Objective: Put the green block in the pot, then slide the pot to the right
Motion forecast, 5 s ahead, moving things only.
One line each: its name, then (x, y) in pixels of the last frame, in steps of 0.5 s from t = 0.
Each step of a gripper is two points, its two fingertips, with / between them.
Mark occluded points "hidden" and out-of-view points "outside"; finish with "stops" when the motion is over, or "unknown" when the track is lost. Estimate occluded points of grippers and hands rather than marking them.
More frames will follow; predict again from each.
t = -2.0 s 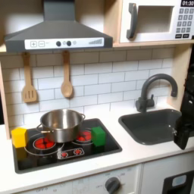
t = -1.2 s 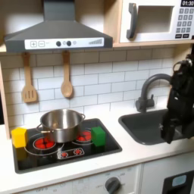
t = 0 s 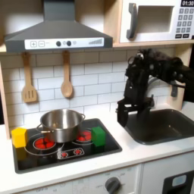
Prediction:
green block: (98, 136) (98, 136) (98, 136) (98, 136) (98, 136) (98, 136) (98, 136) (98, 136) (100, 137) (103, 135) (106, 122)
gripper: (122, 129)/(138, 126) (108, 126)/(123, 123) (98, 128)/(113, 125) (94, 133)/(109, 130) (92, 136)/(107, 134) (91, 140)/(106, 138) (90, 145)/(105, 142) (89, 144)/(104, 142) (93, 145)/(102, 143) (98, 142)/(105, 141) (102, 130)/(110, 128)

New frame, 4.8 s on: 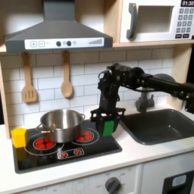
green block: (107, 127) (104, 115) (94, 108) (83, 106) (73, 104) (69, 106) (67, 108) (64, 114) (58, 124) (57, 128) (60, 129)
steel pot: (61, 125) (61, 125) (61, 125) (61, 125) (61, 125) (61, 125) (61, 125) (61, 125) (61, 125) (62, 126) (68, 126)
gripper: (101, 133)/(109, 132) (97, 121)/(106, 120) (83, 112)/(91, 111) (70, 109)/(78, 107) (63, 108)/(71, 107) (59, 109)/(67, 108) (58, 111)/(66, 109) (57, 112)/(69, 111) (55, 114)/(71, 112) (58, 122)/(73, 120) (65, 127)/(81, 125)

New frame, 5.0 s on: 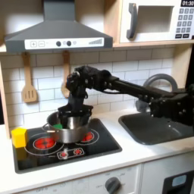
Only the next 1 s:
green block: (60, 129) (70, 129) (79, 130)
steel pot: (68, 126) (77, 127) (86, 128)
gripper: (65, 127)/(81, 125) (77, 126)/(93, 124) (87, 126)/(102, 125)

